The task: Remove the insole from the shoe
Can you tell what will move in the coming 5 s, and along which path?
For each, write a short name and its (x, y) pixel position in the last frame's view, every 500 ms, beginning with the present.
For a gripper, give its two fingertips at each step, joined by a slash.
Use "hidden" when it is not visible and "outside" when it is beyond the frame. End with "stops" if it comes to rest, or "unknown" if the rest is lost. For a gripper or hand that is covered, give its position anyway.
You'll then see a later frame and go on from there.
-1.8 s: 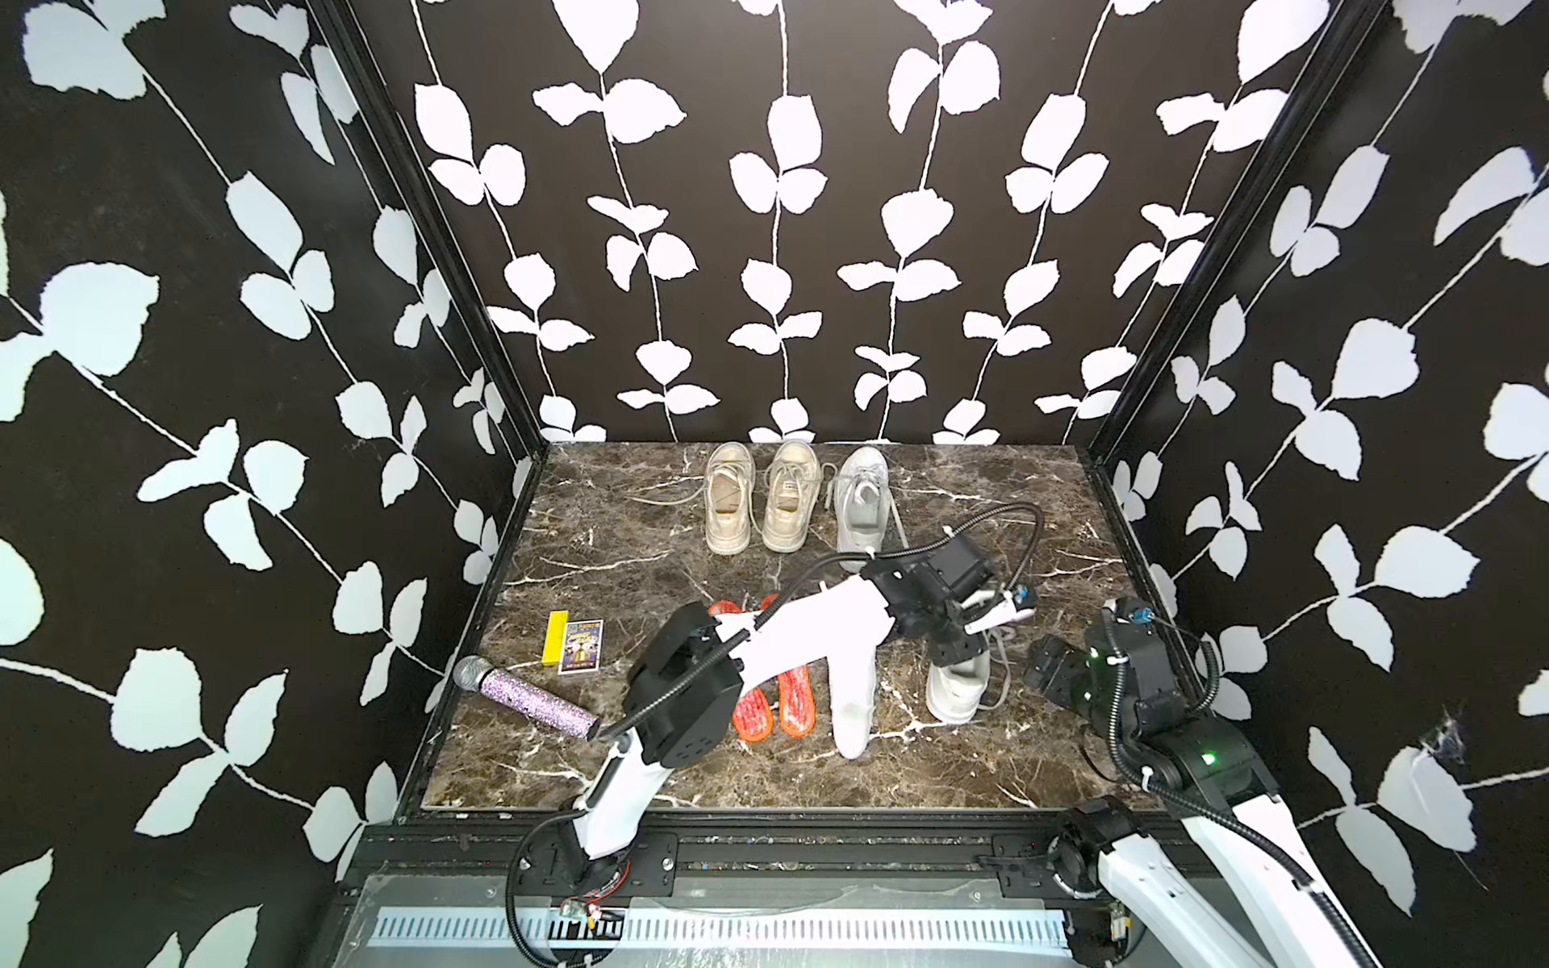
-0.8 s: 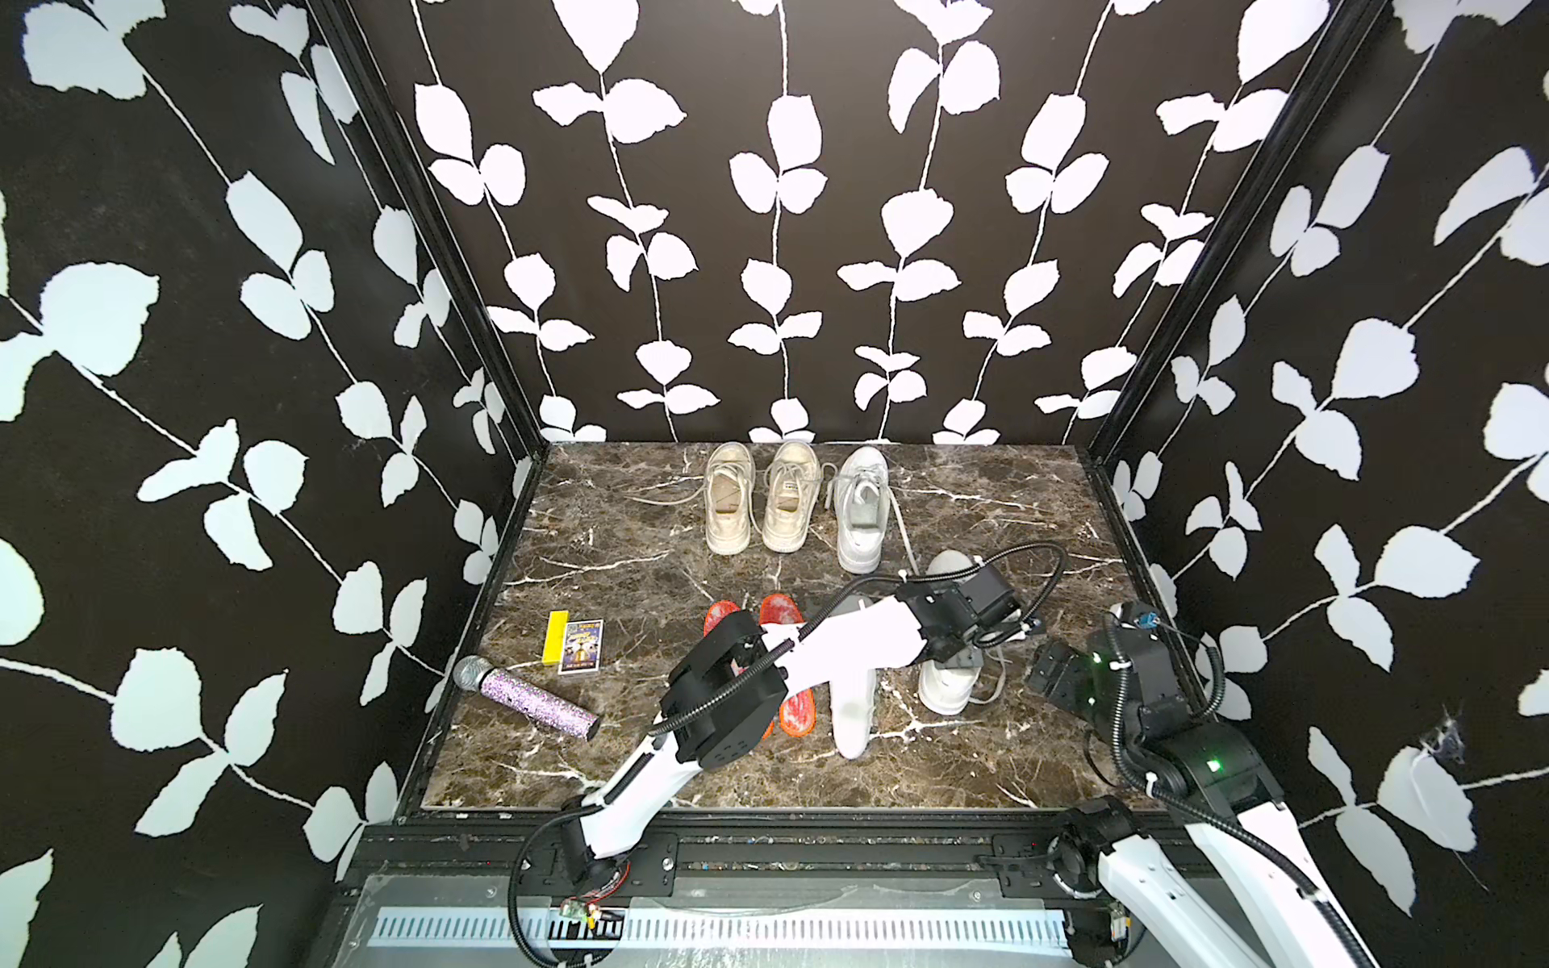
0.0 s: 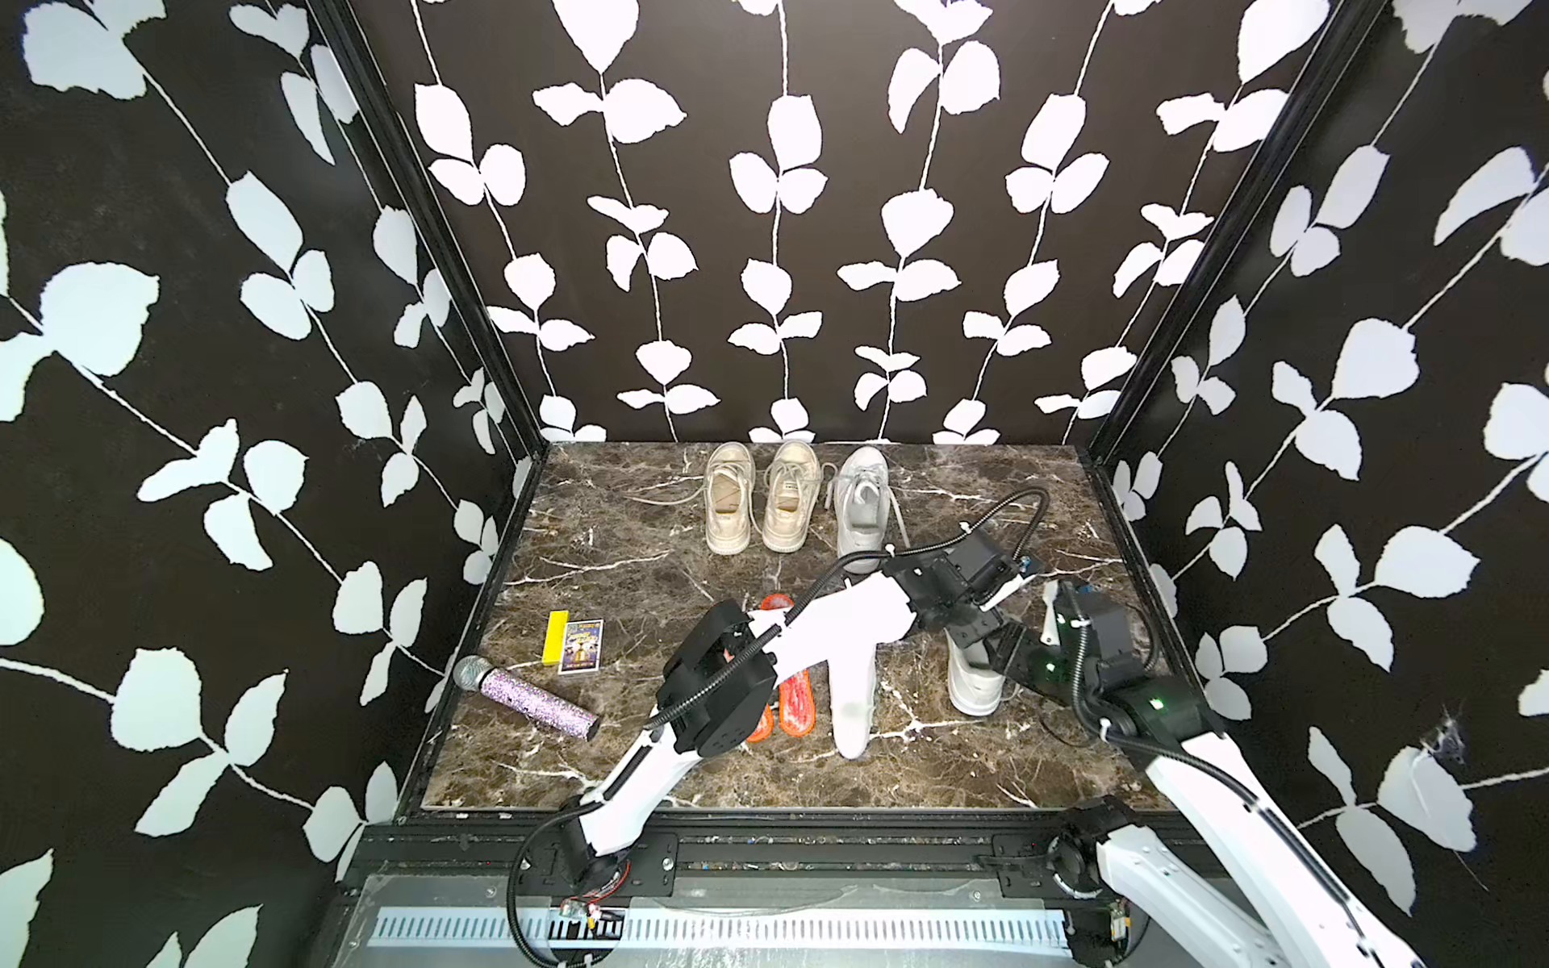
white sneaker: (966, 634) (963, 639) (955, 637) (945, 633) (936, 626) (934, 624) (934, 626) (930, 623) (927, 618) (948, 640) (961, 654)
white insole: (966, 639) (963, 644) (955, 642) (945, 637) (936, 631) (934, 629) (934, 631) (930, 628) (927, 623) (948, 645) (961, 659)
robot's left gripper: (984, 610)/(985, 611) (981, 614)/(982, 615) (971, 611)/(973, 612) (966, 607)/(967, 608) (948, 591)/(959, 598) (910, 593)/(935, 609) (917, 616)/(941, 627) (917, 617)/(922, 620) (918, 614)/(921, 615) (932, 630)/(935, 631) (936, 638)/(939, 640)
robot's right gripper: (984, 640)/(1014, 655) (970, 643)/(988, 653) (948, 636)/(967, 645) (941, 638)/(960, 645) (928, 630)/(947, 637) (928, 627)/(946, 634) (924, 628)/(942, 635) (914, 625)/(932, 631) (915, 627)/(924, 630) (945, 646)/(946, 646) (948, 653)/(950, 654)

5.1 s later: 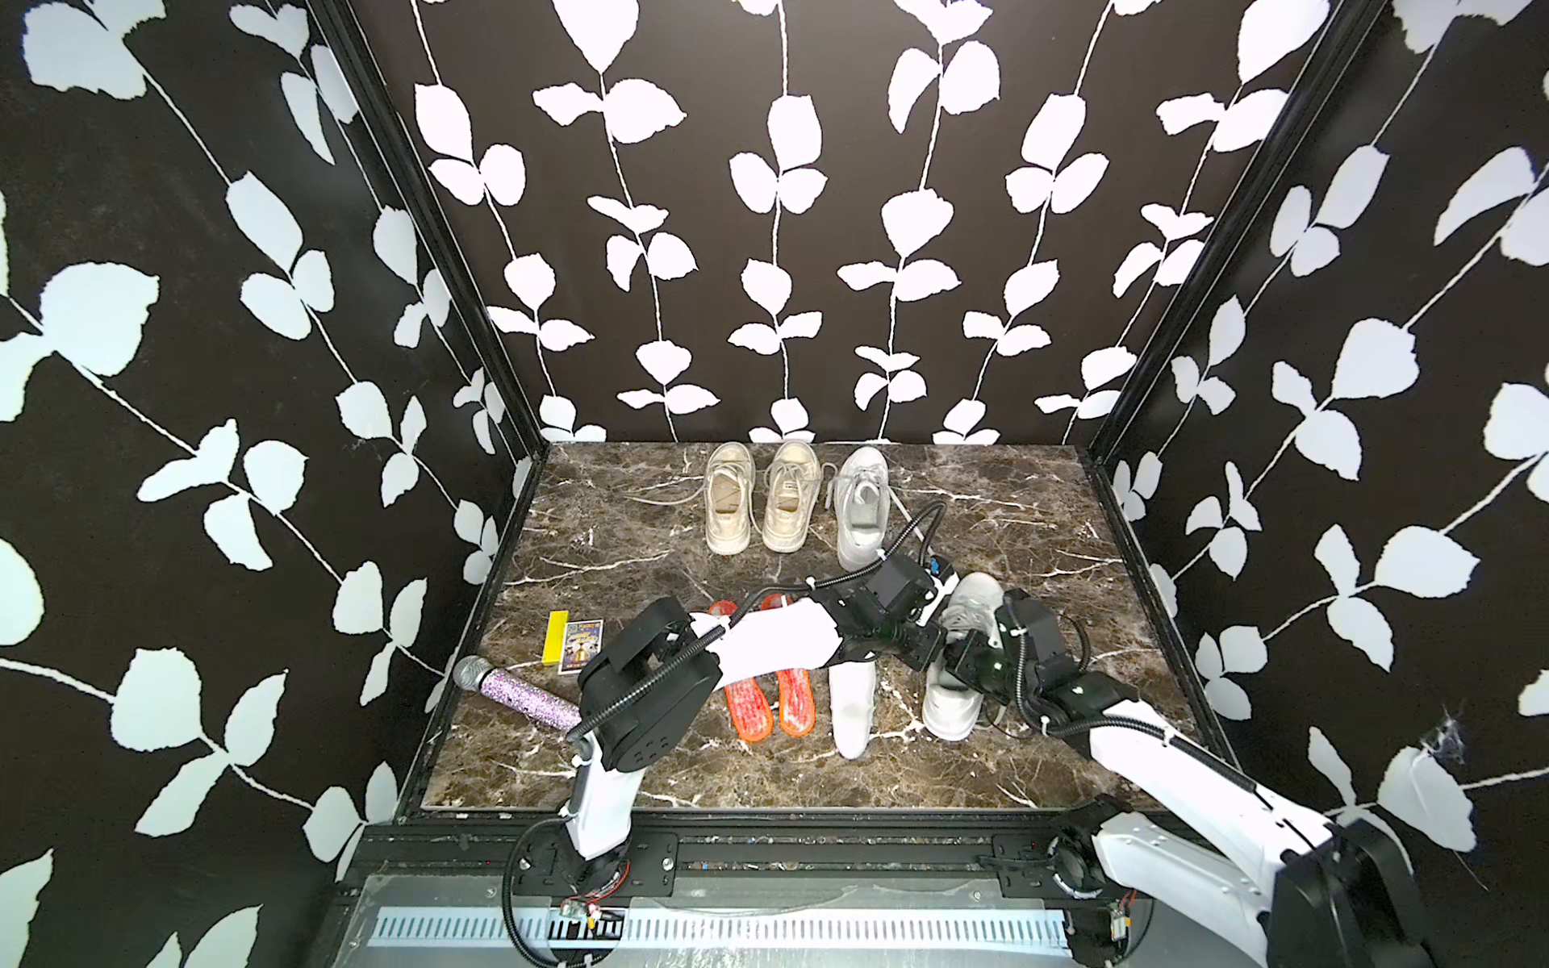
white sneaker: (963, 656) (971, 653) (980, 653) (956, 653) (947, 650) (932, 632) (924, 623) (925, 626) (937, 644) (944, 648) (952, 647)
white insole: (963, 661) (971, 658) (978, 658) (956, 658) (947, 654) (932, 637) (924, 628) (925, 630) (937, 649) (944, 653) (952, 652)
robot's left gripper: (935, 638)/(938, 639) (939, 635)/(941, 637) (943, 637)/(946, 639) (937, 638)/(939, 640) (926, 641)/(929, 642) (916, 632)/(919, 634) (905, 626)/(907, 627) (901, 624)/(903, 625) (911, 644)/(913, 646) (915, 646)/(918, 647) (918, 641)/(929, 649)
robot's right gripper: (947, 651)/(949, 652) (951, 648)/(951, 649) (958, 647)/(960, 648) (962, 654)/(966, 656) (941, 645)/(953, 650) (916, 633)/(935, 639) (907, 631)/(930, 637) (920, 633)/(923, 634) (940, 652)/(941, 653) stops

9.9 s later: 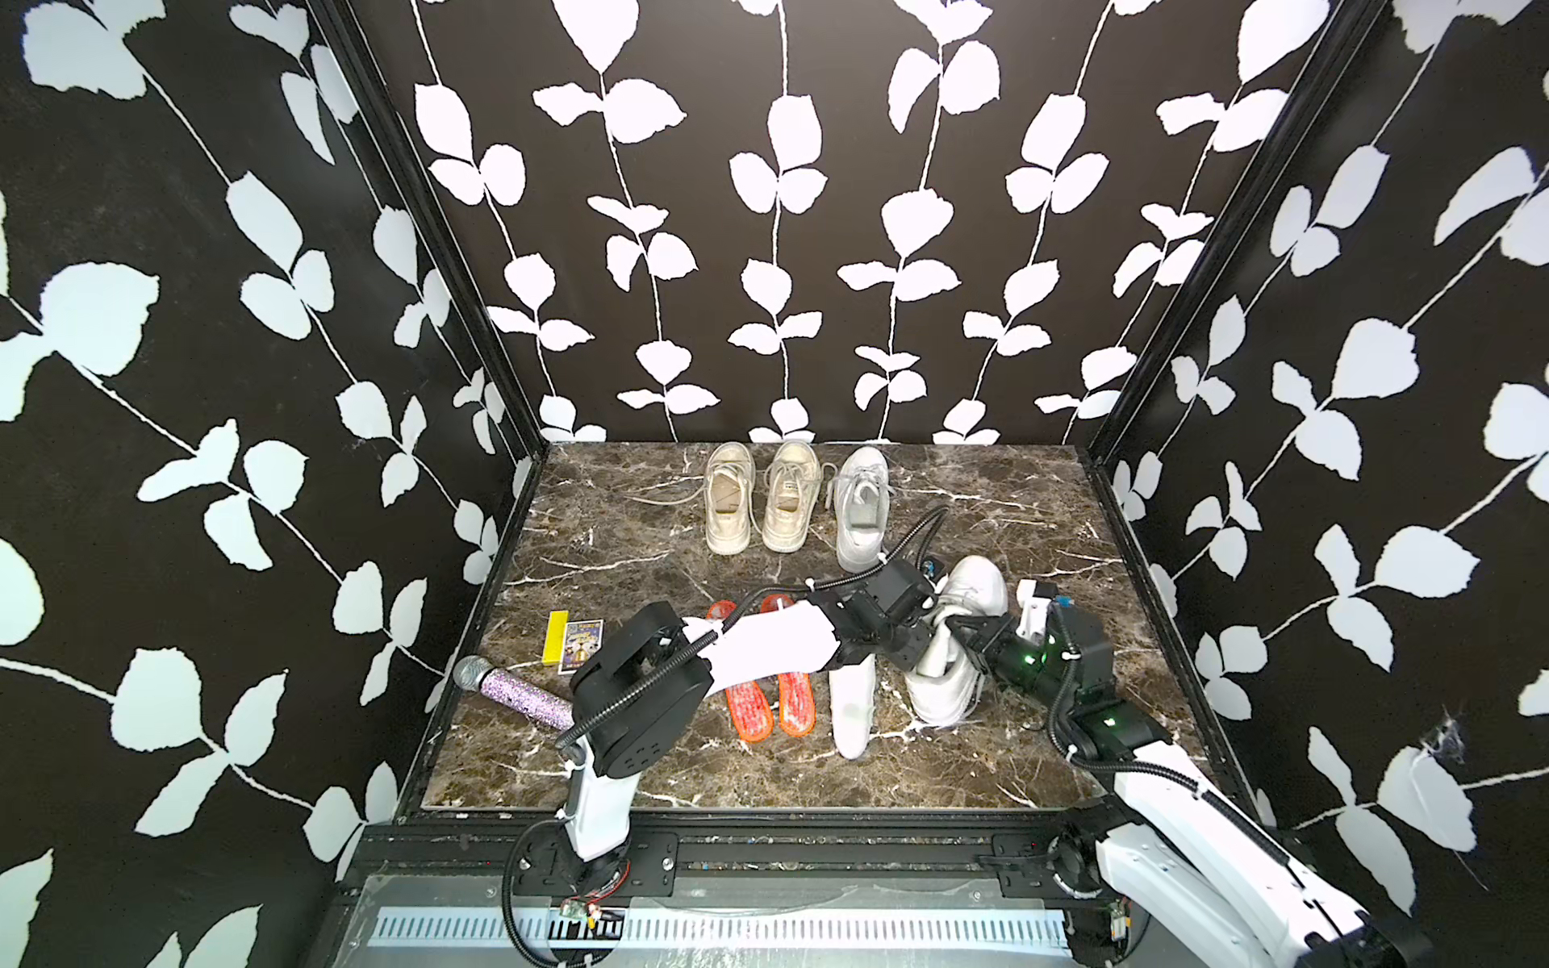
white sneaker: (956, 639) (949, 630) (952, 601) (956, 558) (939, 516) stops
white insole: (954, 639) (954, 627) (981, 607) (996, 620) (977, 664) (954, 677) (931, 678) stops
robot's left gripper: (914, 629)/(916, 631) (903, 626)/(905, 628) (919, 592)/(921, 593) (932, 545)/(934, 546) (914, 506)/(915, 507) (913, 497)/(920, 500) (899, 490)/(916, 497) (836, 507)/(864, 516) (799, 518)/(835, 528) (659, 503)/(724, 501) (569, 574)/(631, 562)
robot's right gripper: (949, 618)/(949, 619) (960, 595)/(961, 596) (974, 606)/(975, 607) (1002, 620)/(1003, 620) (973, 670)/(974, 670) (941, 679)/(942, 679) (910, 683)/(911, 683) (907, 686)/(912, 685) (912, 674)/(942, 670) (980, 591)/(1054, 588) (1012, 585)/(1083, 584)

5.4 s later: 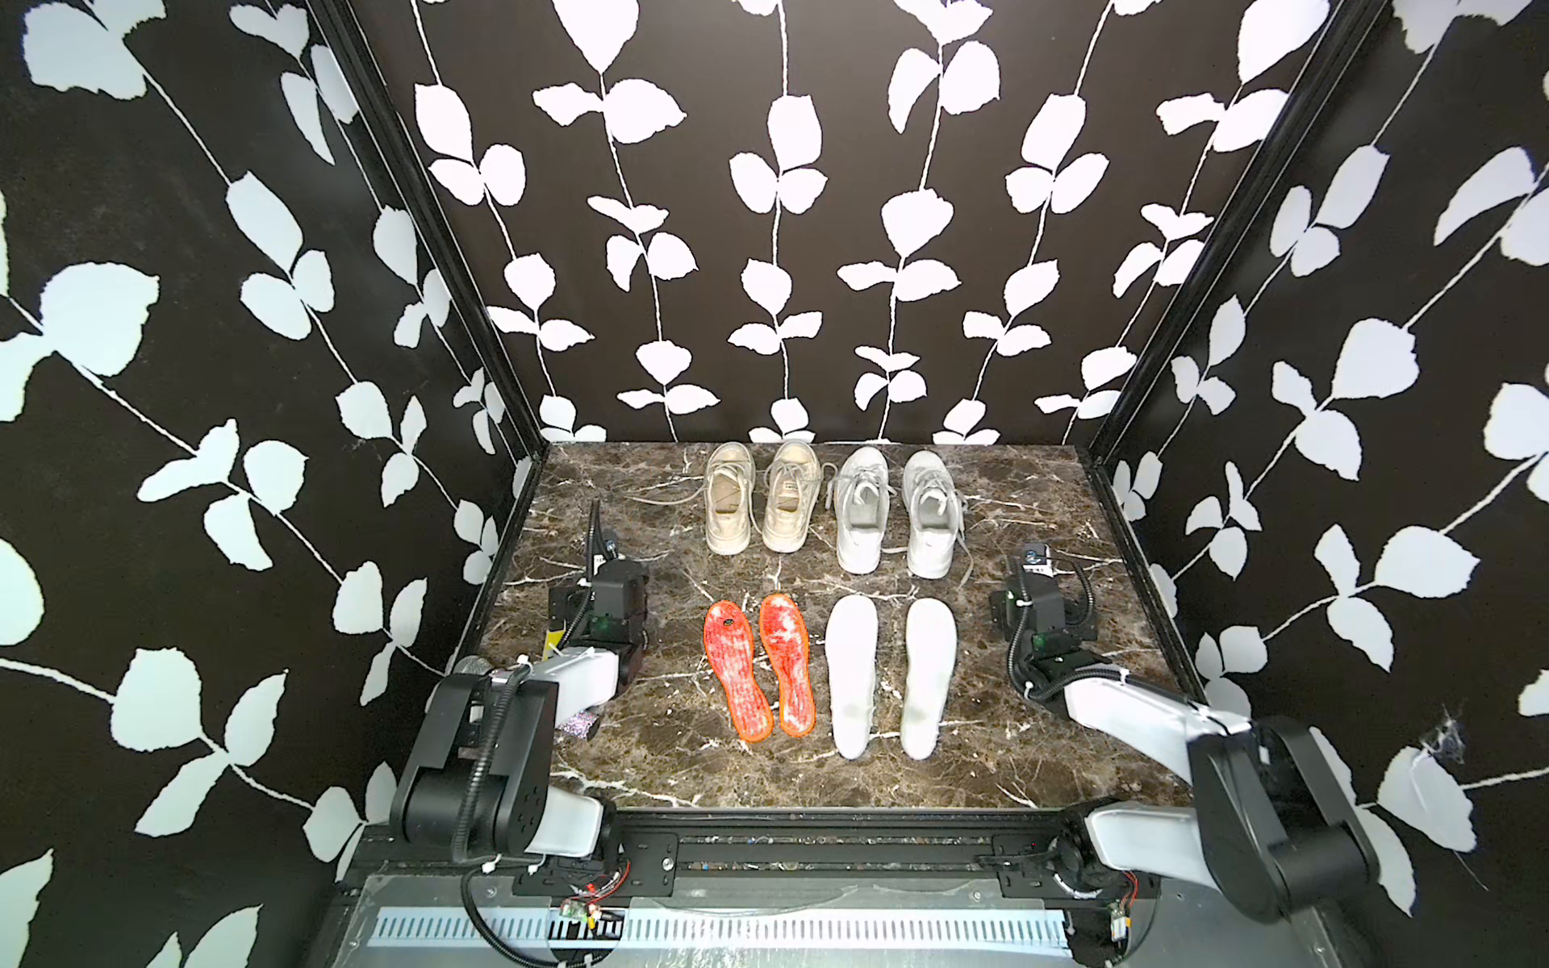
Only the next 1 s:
robot's left gripper: (558, 590)/(618, 583) (598, 582)/(655, 585) (600, 575)/(658, 579)

